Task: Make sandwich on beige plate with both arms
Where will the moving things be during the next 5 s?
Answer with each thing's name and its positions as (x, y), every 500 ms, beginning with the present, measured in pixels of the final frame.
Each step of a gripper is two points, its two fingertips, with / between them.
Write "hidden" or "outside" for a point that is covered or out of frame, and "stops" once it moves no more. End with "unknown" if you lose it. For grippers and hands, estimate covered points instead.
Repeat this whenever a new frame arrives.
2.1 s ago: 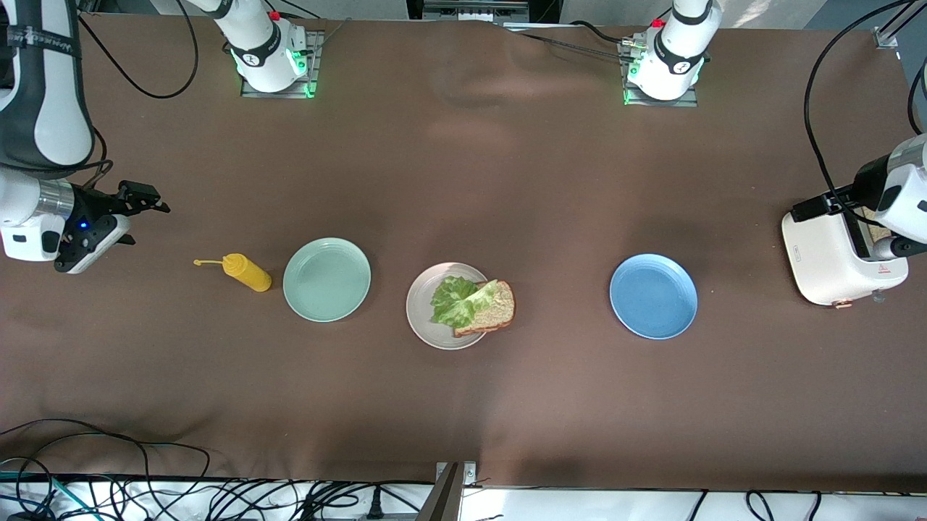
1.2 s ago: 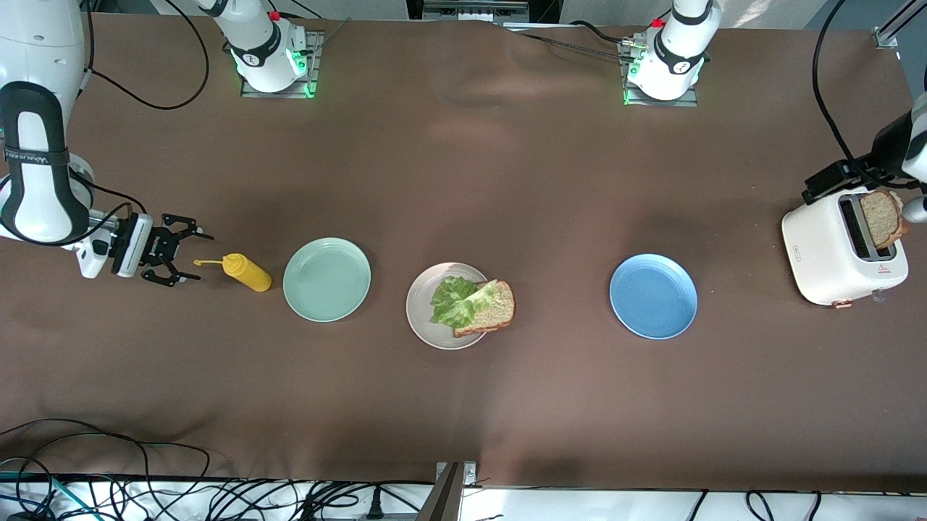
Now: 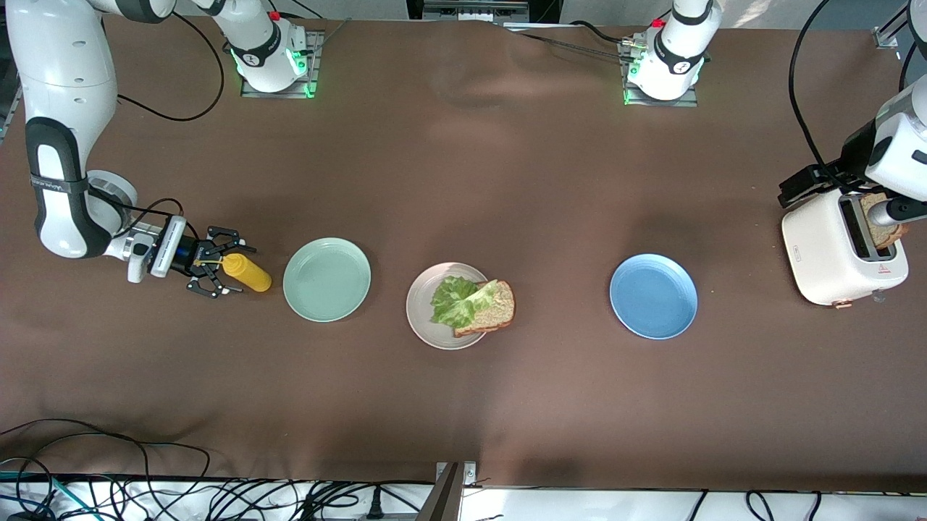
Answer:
yellow mustard bottle: (246, 272) (247, 273) (253, 284) (260, 295) (296, 307) (333, 305) (346, 306) (363, 305) (379, 299) (381, 292) (347, 284)
robot's right gripper: (243, 290)/(255, 253) (251, 289)/(261, 260) (257, 286)/(260, 277) (271, 297)/(272, 293) (297, 302)/(297, 299) (323, 299)/(324, 297) (351, 304)/(352, 302) (367, 311)/(367, 309) (382, 307)/(381, 305) (383, 300)/(382, 297) (351, 290)/(352, 287)

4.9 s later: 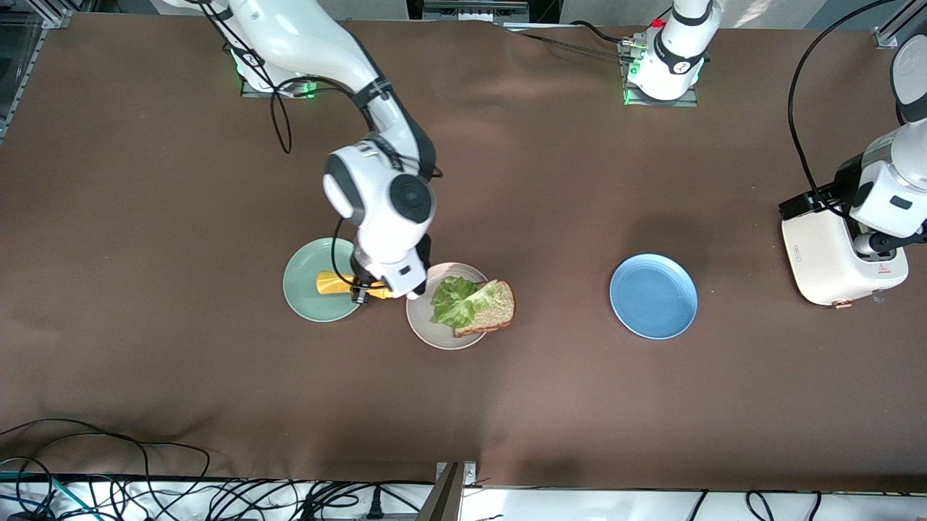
yellow mustard bottle: (349, 285) (326, 275) (262, 274) (236, 275) (224, 277) (228, 277) (232, 278) (236, 279) (240, 277) (247, 270) (251, 265)
toasted bread slice: hidden (882, 220) (882, 220) (882, 220) (882, 220) (883, 220) (884, 220) (880, 219) (850, 221) (784, 232) (687, 251)
robot's left gripper: (784, 213)/(836, 197) (824, 202)/(877, 188) (900, 191)/outside (880, 208)/(923, 205) (872, 219)/(915, 217) (875, 216)/(915, 217) (889, 216)/(898, 216) (896, 212)/(901, 213) (893, 201)/(897, 202) (806, 221)/(809, 221) (717, 244)/(720, 244)
robot's right gripper: (354, 291)/(355, 288) (317, 278)/(318, 275) (253, 275)/(253, 272) (241, 274)/(241, 272) (236, 281)/(236, 279) (245, 279)/(245, 276) (245, 279)/(245, 277) (250, 283)/(250, 281) (255, 281)/(255, 278) (263, 267)/(263, 265) (262, 270)/(262, 262)

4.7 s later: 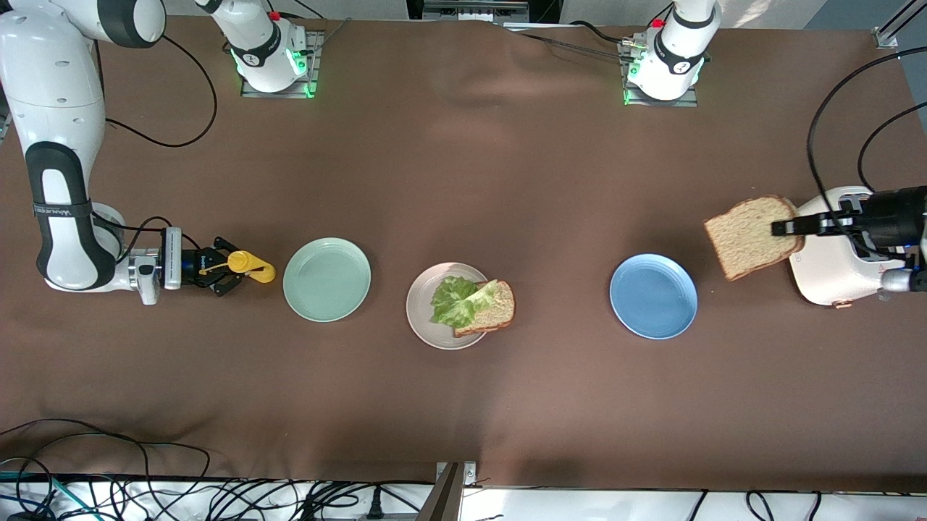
toasted bread slice: (753, 237) (654, 258) (565, 280) (508, 295) (478, 298) (459, 291) (456, 294) (453, 297) (454, 299) stops
robot's left gripper: (775, 227)/(778, 227) (675, 250)/(678, 250) (561, 266)/(566, 267) (519, 286)/(523, 286) (485, 286)/(489, 286) (464, 280)/(467, 280) (463, 289)/(467, 289) (459, 289)/(463, 289) (463, 300)/(480, 299) (489, 323)/(508, 320) (542, 336)/(573, 335)
robot's right gripper: (263, 267)/(263, 264) (260, 274)/(259, 257) (233, 285)/(234, 248) (198, 287)/(203, 249) (158, 285)/(166, 244) (119, 274)/(134, 232) (84, 254)/(108, 215) (64, 225)/(103, 198) (89, 208)/(140, 202) (103, 201)/(154, 205) (93, 192)/(146, 194)

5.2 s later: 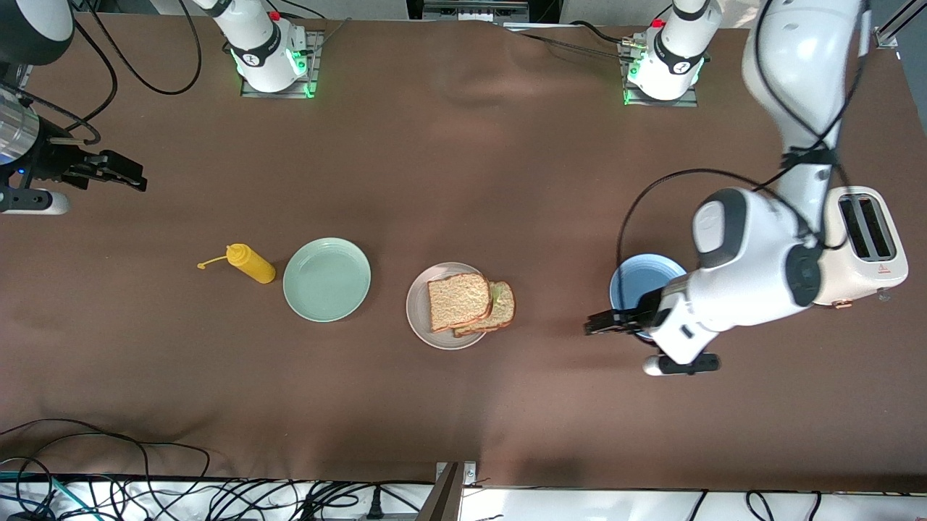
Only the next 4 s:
robot's left gripper: (588, 329)/(626, 328) (685, 311)/(727, 308) (748, 282)/(796, 279) (768, 219)/(825, 218) (783, 217)/(839, 214) (795, 216)/(851, 210) (802, 216)/(860, 209) (807, 216)/(864, 208) (798, 216)/(855, 209)
robot's right gripper: (87, 184)/(141, 186) (68, 172)/(124, 174) (39, 172)/(99, 167) (28, 167)/(89, 162) stops

